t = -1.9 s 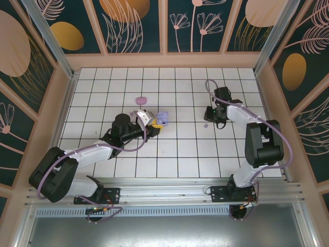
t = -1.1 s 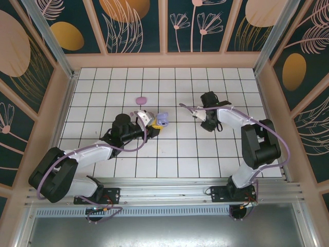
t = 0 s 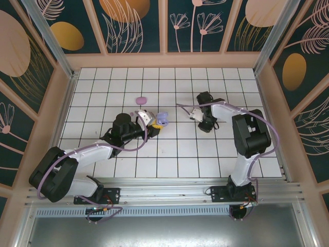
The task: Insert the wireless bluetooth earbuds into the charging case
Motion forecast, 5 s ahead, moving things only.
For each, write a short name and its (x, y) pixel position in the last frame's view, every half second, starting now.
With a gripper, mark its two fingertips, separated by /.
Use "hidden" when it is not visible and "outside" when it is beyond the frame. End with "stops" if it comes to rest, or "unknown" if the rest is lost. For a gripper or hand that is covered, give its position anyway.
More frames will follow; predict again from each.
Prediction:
robot's right gripper: (205, 129)/(208, 124) (198, 124)/(199, 122) (190, 122)/(192, 121) (191, 123)/(192, 123) (188, 124)/(193, 125) (188, 118)/(194, 117) (193, 123)/(193, 123) (188, 126)/(188, 126) (190, 129)/(190, 129) (191, 126)/(191, 126) (195, 118)/(195, 118)

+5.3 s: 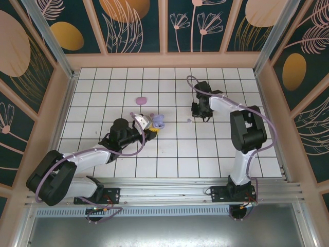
lavender charging case: (158, 122) (158, 122) (158, 122) (158, 122) (160, 121) (163, 118) stops
lavender earbud: (189, 120) hidden hidden hidden hidden (168, 116) (166, 118) (165, 118) hidden hidden (166, 118)
robot's left gripper: (155, 125)/(158, 128) (155, 125)/(158, 128) (155, 124)/(158, 128) (155, 124)/(158, 128) (156, 124)/(159, 128) (161, 118)/(163, 123) stops
robot's right gripper: (196, 115)/(198, 115) (187, 118)/(191, 118) (187, 120)/(191, 120) (189, 120)/(190, 120) (188, 111)/(188, 110) (171, 115)/(171, 114) (167, 116)/(168, 116) (165, 116)/(167, 116) (165, 116)/(169, 115) (166, 110)/(172, 109) (163, 105)/(165, 104)

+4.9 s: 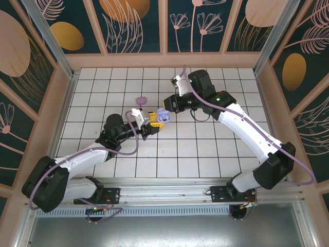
lavender charging case: (163, 116) (163, 116) (162, 114) (161, 112) (172, 110) (177, 105) (171, 101) stops
robot's left gripper: (161, 117)/(163, 122) (160, 116)/(162, 121) (159, 114)/(162, 118) (160, 112)/(162, 117) (145, 103)/(155, 112) (129, 112)/(141, 117) (126, 115)/(139, 119) (127, 116)/(140, 120) (117, 96)/(130, 96) (120, 96)/(128, 92) (122, 102)/(130, 98)
robot's right gripper: (163, 104)/(166, 104) (170, 113)/(177, 111) (166, 112)/(172, 112) (162, 113)/(163, 114) (178, 100)/(180, 102) (180, 104)/(183, 106) (168, 99)/(171, 101) (170, 99)/(176, 102) (161, 85)/(168, 83) (143, 100)/(147, 91) (143, 106)/(147, 94)

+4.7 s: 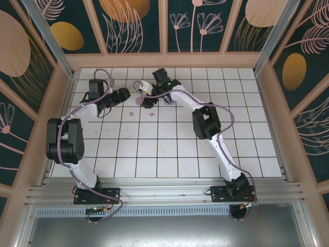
pink charging case: (141, 100) (141, 100) (141, 102) (142, 108) (143, 106) (149, 109) (154, 113) (156, 115) (156, 110) (157, 105) (157, 99)
robot's left gripper: (121, 98)/(129, 94) (122, 106)/(130, 101) (122, 106)/(130, 102) (121, 110)/(130, 106) (121, 102)/(129, 103) (129, 98)/(136, 110) (145, 104)/(148, 115) (146, 102)/(149, 108) (151, 105)/(153, 106) (153, 105)/(153, 104) (153, 96)/(154, 96)
robot's right gripper: (142, 104)/(145, 94) (143, 106)/(145, 93) (140, 108)/(141, 99) (142, 112)/(142, 107) (143, 110)/(144, 105) (149, 105)/(149, 99) (156, 120)/(155, 113) (155, 120)/(156, 112) (153, 113)/(154, 105) (154, 114)/(158, 101) (168, 96)/(177, 93)

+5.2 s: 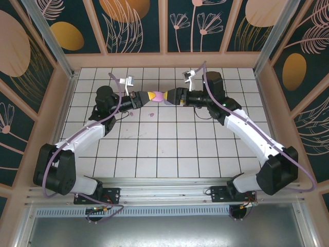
robot's left gripper: (153, 95)/(154, 95) (154, 94)/(154, 94) (153, 94)/(154, 94) (150, 90)/(154, 95) (150, 93)/(154, 107) (153, 95)/(156, 106) (156, 93)/(158, 103) stops
robot's right gripper: (165, 96)/(171, 96) (160, 95)/(163, 98) (161, 95)/(162, 97) (164, 93)/(165, 94) (166, 96)/(166, 97) (166, 96)/(166, 97) (165, 96)/(166, 97) (164, 96)/(165, 98) (164, 96)/(165, 97) (163, 96)/(163, 97) (169, 88)/(172, 92)

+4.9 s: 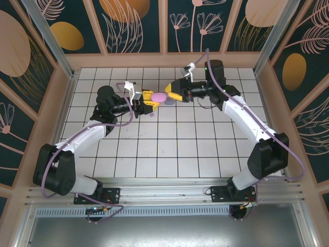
pink charging case: (159, 97) (157, 101) (157, 103) (156, 102) (157, 105) (157, 109) (156, 113) (156, 114) (157, 114) (158, 107) (157, 106)
robot's left gripper: (157, 97)/(158, 103) (156, 101)/(157, 106) (156, 103)/(157, 109) (155, 102)/(156, 107) (156, 105)/(157, 111) (157, 110)/(156, 116) (156, 112)/(155, 117) (156, 114)/(155, 119) (156, 113)/(155, 118) (156, 106)/(157, 111) (156, 106)/(157, 111)
robot's right gripper: (166, 91)/(169, 95) (160, 106)/(168, 94) (160, 109)/(169, 96) (160, 107)/(169, 96) (166, 99)/(174, 91) (165, 109)/(171, 97) (163, 112)/(169, 98) (163, 114)/(167, 101) (165, 113)/(170, 100) (167, 115)/(172, 102) (159, 112)/(161, 103)

